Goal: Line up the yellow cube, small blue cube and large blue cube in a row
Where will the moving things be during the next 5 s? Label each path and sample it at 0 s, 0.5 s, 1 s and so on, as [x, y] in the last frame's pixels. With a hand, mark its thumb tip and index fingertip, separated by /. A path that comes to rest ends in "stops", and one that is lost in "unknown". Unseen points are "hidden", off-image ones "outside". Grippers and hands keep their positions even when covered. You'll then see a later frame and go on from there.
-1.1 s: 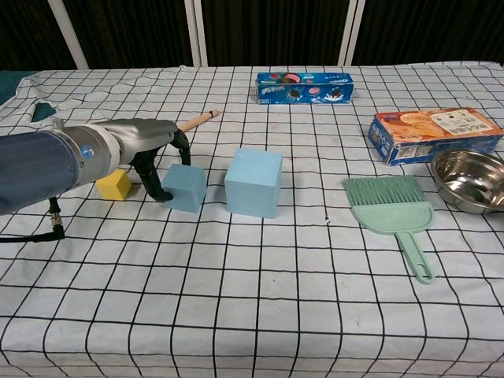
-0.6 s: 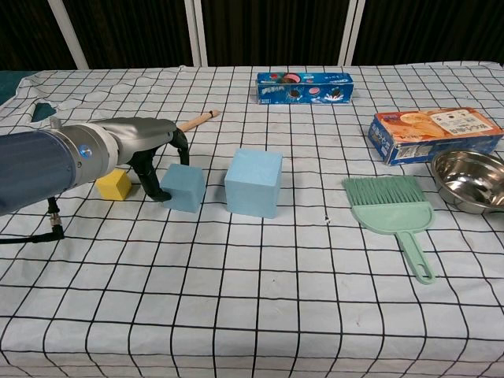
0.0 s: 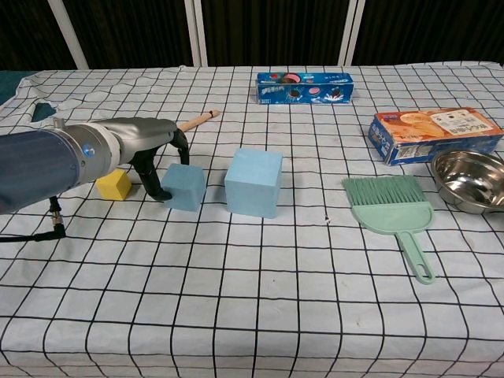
small blue cube: [184, 187] [194, 172] [211, 175] [217, 175] [220, 178] stops
yellow cube: [113, 184] [113, 184] [113, 184] [113, 184] [113, 184] [113, 184] [113, 184] [113, 184] [113, 184] [117, 183] [141, 170]
silver and black robot hand: [169, 196]/[186, 164] [180, 180]/[194, 149] [198, 184]/[212, 153] [204, 184]/[217, 153] [206, 190]/[221, 154] [199, 191]/[219, 145] [152, 190]/[177, 143] [101, 196]/[124, 161] [103, 193]/[119, 167] [108, 190]/[122, 167] [132, 176]/[144, 154]

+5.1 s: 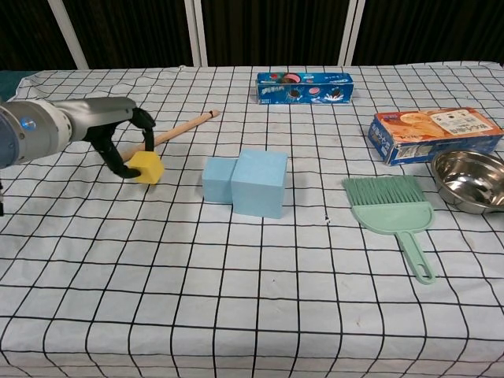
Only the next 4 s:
yellow cube: [146, 167] [183, 166] [192, 171] [196, 175] [200, 179] stops
silver and black robot hand: [137, 173]/[150, 150] [176, 171]/[187, 149] [185, 177]/[196, 155] [189, 181]/[201, 159] [195, 185]/[204, 163] [195, 187]/[212, 149] outside outside outside

